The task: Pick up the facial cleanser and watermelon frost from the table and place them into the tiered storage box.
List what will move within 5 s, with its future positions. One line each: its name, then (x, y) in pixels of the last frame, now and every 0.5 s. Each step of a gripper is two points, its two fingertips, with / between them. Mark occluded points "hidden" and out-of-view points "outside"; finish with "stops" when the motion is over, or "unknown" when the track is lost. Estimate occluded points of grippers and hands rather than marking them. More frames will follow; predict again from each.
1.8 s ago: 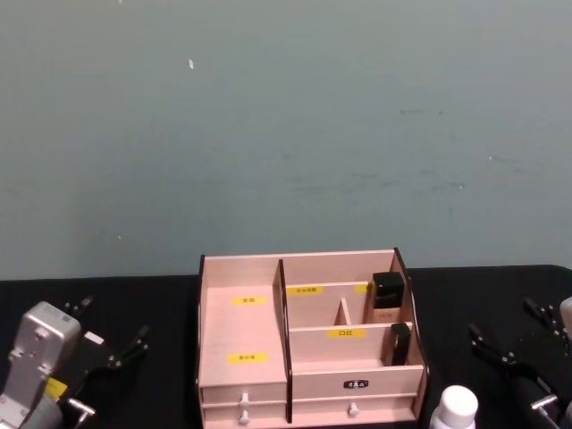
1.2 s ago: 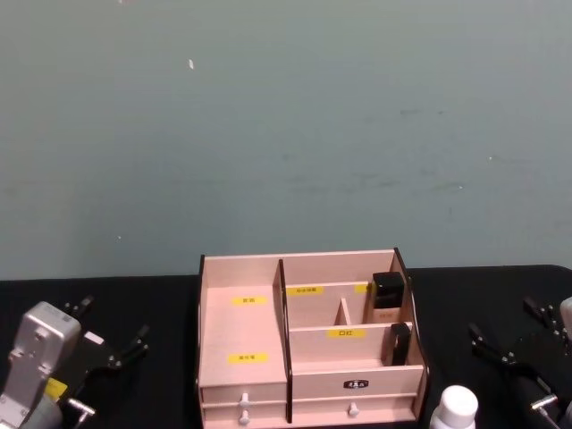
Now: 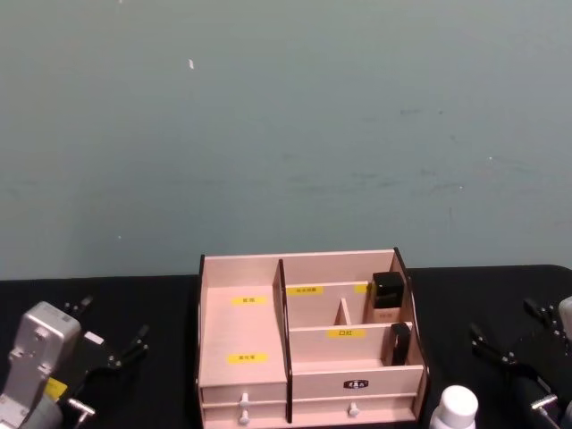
right gripper: (472, 326)/(525, 301) (481, 326)/(535, 302) (498, 355)/(547, 327) (510, 386)/(554, 353) (499, 424)/(537, 381) (478, 427)/(506, 389) (446, 427)/(470, 392) (430, 427)/(453, 396) (419, 427)/(442, 394) (418, 427)/(434, 401) (421, 427)/(433, 408)

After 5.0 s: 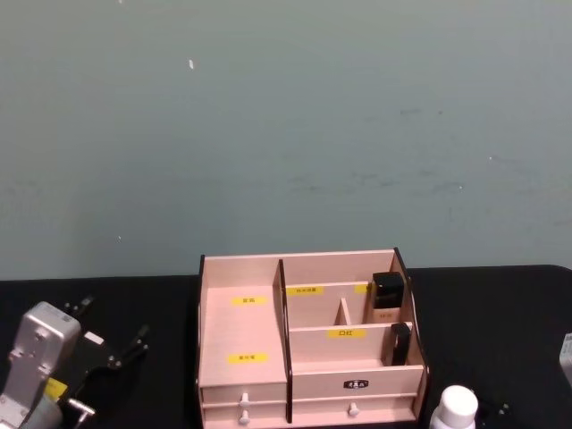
white cosmetic bottle: (452, 425) (452, 424) (453, 422) (453, 420) (437, 387) (417, 346) (397, 306) (375, 290) (352, 282) (329, 273) (327, 275)
right gripper: (421, 427)/(433, 408) (422, 427)/(433, 407) (423, 427)/(435, 404) (424, 427)/(436, 401) (410, 393)/(422, 365) (391, 351)/(405, 320) (372, 309)/(387, 275) (350, 292)/(367, 260) (327, 282)/(346, 253) (304, 273)/(325, 245) (302, 274)/(323, 247)

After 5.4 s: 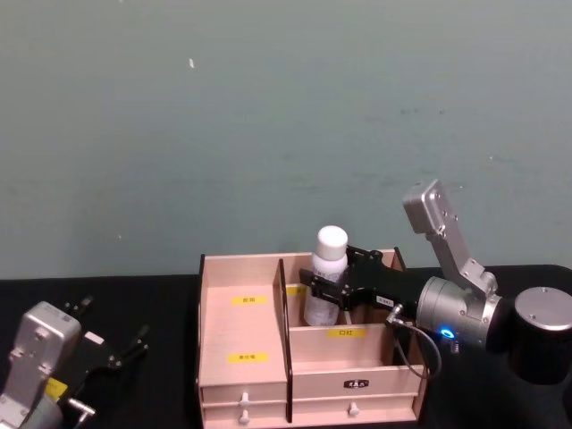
white cosmetic bottle: (326, 277) (327, 283) (328, 288) (326, 292) (324, 294) stops
right gripper: (300, 275)/(322, 248) (301, 279)/(323, 250) (302, 282)/(323, 252) (304, 282)/(330, 251) (307, 281)/(338, 249) (316, 282)/(351, 250) (347, 322)/(379, 282) (373, 380)/(399, 330) (380, 418)/(402, 369) (377, 422)/(398, 392) (373, 427)/(393, 415)

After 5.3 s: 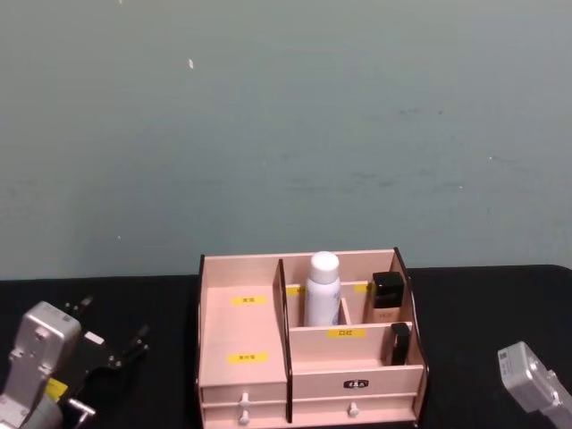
right gripper: (371, 427)/(391, 427) (362, 427)/(380, 427) (352, 427)/(368, 427) (346, 427)/(360, 427) (345, 427)/(359, 427) (346, 427)/(358, 427) (347, 427)/(358, 427) (347, 427)/(358, 427) (350, 427)/(362, 427) (358, 427)/(369, 427) (357, 427)/(368, 421)

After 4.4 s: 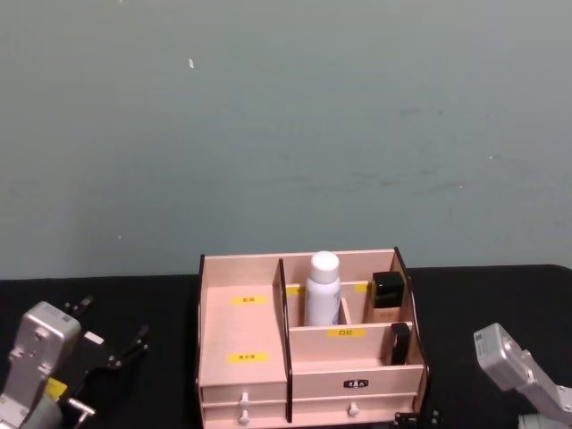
clear jar with blue lid: hidden (387, 427) (372, 427) (357, 427) (335, 420) (308, 400) (286, 373) (272, 350) (257, 326) (251, 324) (248, 328)
right gripper: (357, 427)/(369, 427) (359, 427)/(371, 423) (346, 427)/(355, 415) (333, 427)/(340, 406) (313, 427)/(318, 389) (287, 416)/(292, 363) (264, 386)/(273, 336) (247, 360)/(261, 315) (230, 334)/(249, 294) (224, 331)/(245, 293) (221, 333)/(242, 297)

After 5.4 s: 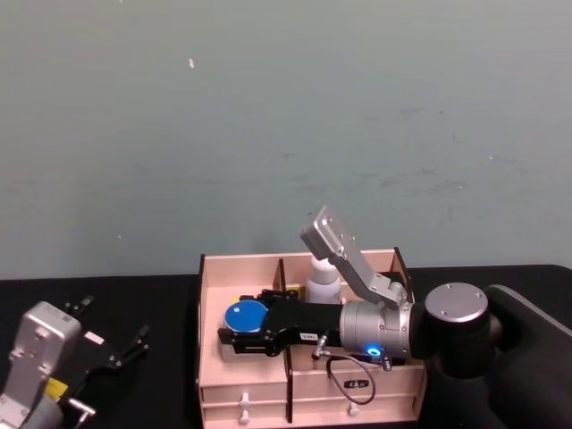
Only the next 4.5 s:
right gripper: (218, 335)/(240, 300) (217, 338)/(242, 299) (216, 341)/(244, 298) (215, 340)/(244, 297) (220, 334)/(247, 288) (235, 332)/(262, 283) (280, 341)/(311, 292) (350, 349)/(391, 310) (421, 321)/(474, 303) (456, 321)/(515, 315)

